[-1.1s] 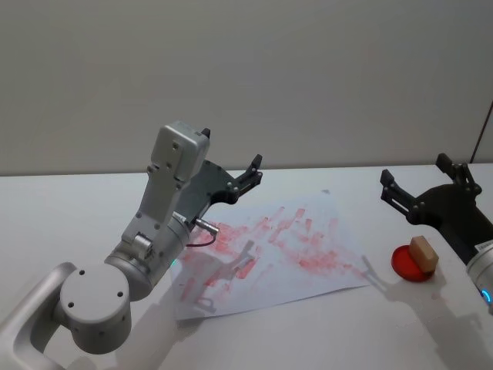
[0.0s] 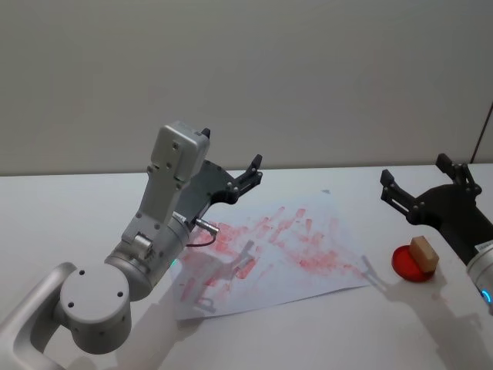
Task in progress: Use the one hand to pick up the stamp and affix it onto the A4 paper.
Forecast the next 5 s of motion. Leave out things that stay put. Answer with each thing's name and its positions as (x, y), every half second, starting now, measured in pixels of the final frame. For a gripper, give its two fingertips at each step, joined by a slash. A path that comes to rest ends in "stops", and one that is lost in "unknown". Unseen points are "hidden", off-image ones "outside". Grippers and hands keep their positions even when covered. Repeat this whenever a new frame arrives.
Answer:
wooden stamp block: (424, 254) (424, 254) (424, 254) (424, 254) (424, 254) (424, 254) (424, 254) (421, 255) (421, 254) (404, 227) (367, 236)
robot's right gripper: (383, 166)/(435, 150) (426, 196)/(479, 183) (447, 224)/outside (419, 236)/(464, 219) (401, 246)/(445, 229) (395, 247)/(438, 230) (400, 244)/(431, 232) (411, 241)/(421, 236) (411, 240)/(421, 236) (392, 213)/(402, 208) (349, 199)/(357, 192)

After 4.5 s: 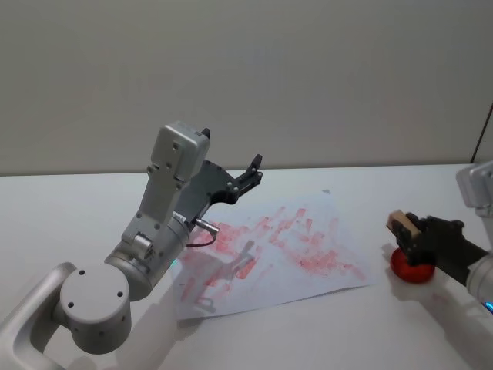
wooden stamp block: (404, 227) (367, 236) (331, 245) (307, 250) (304, 242) (319, 215) (362, 199) (400, 215) (411, 235) (417, 250) (415, 257)
robot's right gripper: (392, 213)/(402, 208) (349, 199)/(357, 192) (312, 225)/(318, 218) (298, 241)/(304, 235) (295, 238)/(301, 231) (306, 199)/(313, 192) (355, 184)/(364, 177) (402, 209)/(411, 204) (408, 227)/(417, 222) (407, 238)/(416, 233) (402, 244)/(419, 235)

